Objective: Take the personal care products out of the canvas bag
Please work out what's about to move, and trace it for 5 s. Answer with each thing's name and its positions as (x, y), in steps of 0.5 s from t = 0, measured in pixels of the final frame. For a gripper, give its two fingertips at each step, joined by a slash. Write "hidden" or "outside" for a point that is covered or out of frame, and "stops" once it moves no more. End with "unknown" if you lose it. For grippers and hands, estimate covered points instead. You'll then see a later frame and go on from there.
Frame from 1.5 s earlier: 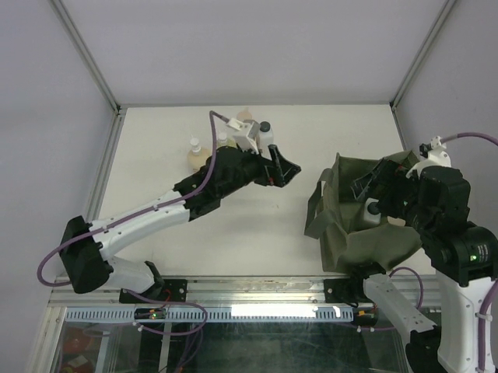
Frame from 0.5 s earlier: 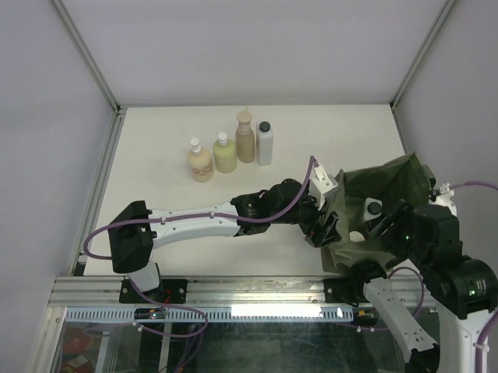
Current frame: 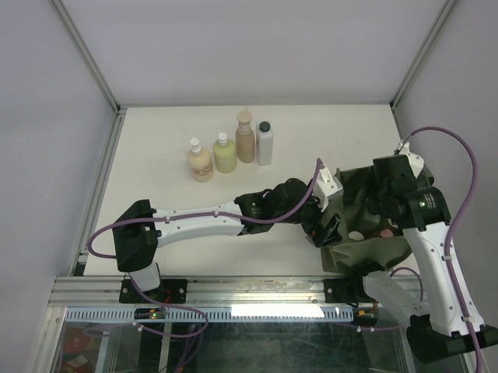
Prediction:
white bottle with black cap: (368, 218) hidden hidden hidden (363, 199) (365, 192) (371, 181) (330, 153) (304, 158) (278, 162) (272, 163)
robot's left gripper: (327, 214)/(342, 238) (329, 210)/(342, 237) (329, 208)/(343, 235) (332, 206)/(346, 233) (330, 203)/(345, 230) (329, 191)/(347, 219) (311, 157)/(334, 180) (272, 134)/(297, 153) (236, 131)/(267, 143) (228, 127)/(261, 139) (230, 116)/(263, 128)
robot's right gripper: (365, 199)/(390, 209) (357, 201)/(383, 214) (353, 210)/(375, 223) (356, 214)/(368, 221) (360, 198)/(373, 204) (365, 192)/(378, 200) (377, 183)/(391, 188) (336, 153)/(346, 151) (275, 150)/(286, 150) (269, 156)/(282, 154) (268, 160)/(280, 158)

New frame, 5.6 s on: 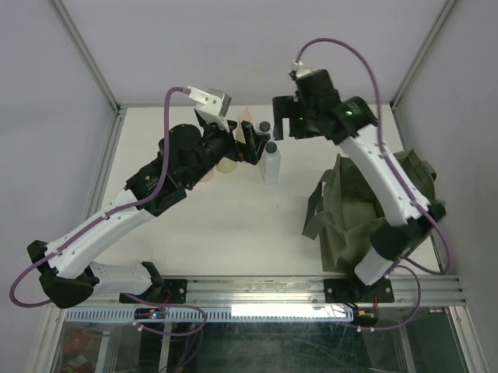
olive green canvas bag: (370, 213) (370, 213) (371, 213) (370, 215) (369, 217) (373, 221) (377, 224) stops
robot's left gripper: (238, 124)/(269, 135) (300, 158)/(322, 172) (327, 190)/(345, 206) (329, 223)/(345, 245) (328, 223)/(342, 247) (329, 220)/(341, 247) (331, 220)/(341, 248) (329, 218)/(337, 246) stops
robot's right gripper: (276, 133)/(304, 130) (363, 183)/(395, 190) (363, 225)/(377, 236) (362, 230)/(373, 242) (362, 204)/(375, 213) (374, 222)/(388, 237) (383, 217)/(395, 239) (376, 206)/(397, 225) (388, 213)/(408, 232) (383, 217)/(402, 242) (392, 212)/(405, 235)

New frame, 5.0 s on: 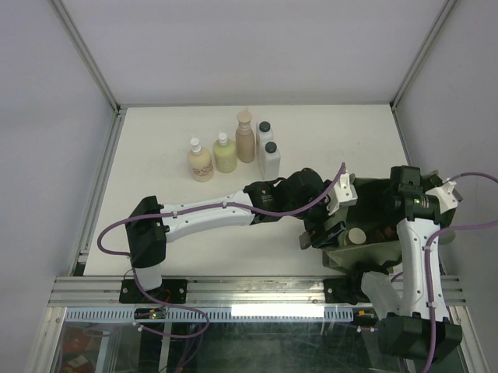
olive green canvas bag: (379, 223) (376, 221) (374, 219) (372, 216) (370, 213) (363, 200) (359, 196) (361, 202) (360, 206) (356, 209) (356, 208)
orange bottle with pink cap: (381, 235) (379, 235) hidden hidden hidden hidden hidden (356, 217) (356, 217) hidden hidden
green bottle with cream cap: (354, 238) (354, 232) (353, 230) (354, 228) (354, 227) (347, 213) (341, 207) (339, 214) (340, 213) (343, 224) (344, 226)
bottle with beige pump top: hidden hidden hidden (397, 221) hidden hidden hidden (377, 201) (378, 203) (363, 212) hidden
robot's left gripper: (330, 215)/(338, 243) (326, 214)/(335, 242) (331, 214)/(340, 242) (334, 200)/(345, 218) (343, 190)/(345, 192) (335, 168)/(335, 169) (321, 141)/(332, 147) (336, 171)/(349, 187) (321, 202)/(335, 222) (325, 211)/(332, 224) (334, 200)/(346, 221)
robot's right gripper: (391, 212)/(405, 236) (394, 220)/(394, 220) (375, 203)/(375, 203) (378, 189)/(383, 191) (368, 200)/(377, 204) (351, 201)/(361, 205) (344, 208)/(354, 212) (338, 234)/(345, 239) (338, 232)/(343, 239) (360, 208)/(370, 218) (355, 196)/(374, 212)

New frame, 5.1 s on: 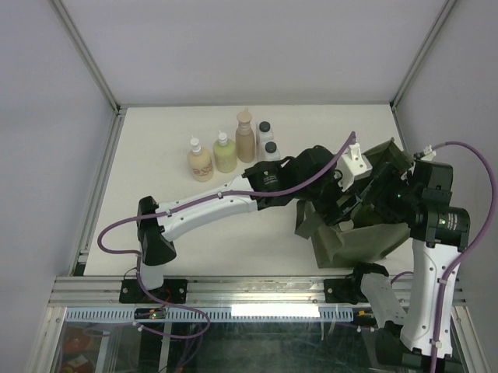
olive green canvas bag: (356, 207) (357, 206) (358, 206) (357, 202) (359, 202) (360, 203) (362, 206) (365, 211) (367, 216) stops
green bottle with cream cap: (344, 226) (344, 226) (344, 226) hidden hidden (341, 214) (341, 219) (340, 222) stops
robot's left gripper: (336, 195)/(349, 218) (302, 172)/(327, 191) (320, 189)/(329, 193) (331, 169)/(332, 169) (311, 139)/(327, 147) (336, 180)/(345, 190) (342, 214)/(349, 225) (348, 223)/(351, 229) (334, 248)/(334, 249) stops
robot's right gripper: (356, 193)/(375, 208) (356, 193)/(377, 204) (352, 203)/(373, 212) (336, 210)/(352, 218) (340, 203)/(358, 213) (372, 206)/(389, 221) (358, 225)/(368, 235) (351, 228)/(360, 236) (361, 228)/(371, 237) (366, 216)/(384, 230) (358, 219)/(380, 236)

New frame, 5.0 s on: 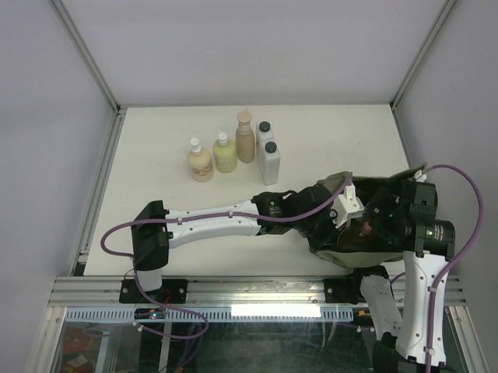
olive green canvas bag: (368, 219) (371, 218) (371, 218) (370, 218) (365, 213) (360, 209) (360, 204) stops
orange bottle with pink cap: (356, 235) (355, 235) (356, 235) (358, 233) (360, 225) (361, 218) (363, 210) (361, 203) (360, 198) stops
robot's left gripper: (336, 247)/(336, 249) (337, 246)/(337, 248) (336, 244)/(336, 246) (334, 240)/(336, 245) (331, 232)/(338, 250) (331, 204)/(346, 233) (343, 186)/(355, 213) (358, 192)/(366, 211) (370, 188)/(378, 205) (368, 191)/(376, 211) (372, 196)/(376, 207)
robot's right gripper: (358, 218)/(381, 235) (355, 226)/(374, 242) (359, 229)/(376, 241) (363, 220)/(381, 232) (366, 211)/(384, 222) (370, 200)/(389, 212) (364, 199)/(382, 209) (367, 185)/(385, 196) (368, 182)/(386, 192) stops

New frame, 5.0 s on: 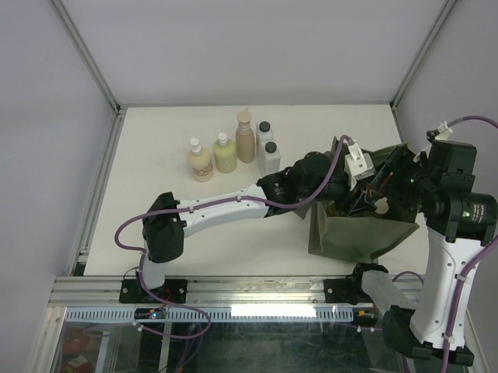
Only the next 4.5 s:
orange bottle with pink cap: (358, 198) (359, 194) (356, 197) (351, 185) (331, 145) (275, 144) (245, 171) (241, 172) (246, 170) (245, 173)
robot's left gripper: (372, 194)/(376, 207) (368, 189)/(374, 203) (359, 193)/(365, 207) (356, 173)/(364, 187) (337, 130)/(349, 145) (260, 133)/(275, 143) (237, 167)/(250, 173) (239, 163)/(251, 168) (245, 163)/(256, 169) (239, 159)/(259, 171)
robot's right gripper: (365, 179)/(382, 190) (363, 164)/(387, 179) (367, 154)/(393, 170) (374, 144)/(401, 161) (382, 127)/(408, 144) (374, 124)/(398, 141) (371, 126)/(396, 142) (369, 134)/(395, 149) (364, 148)/(391, 162) (362, 151)/(390, 165)

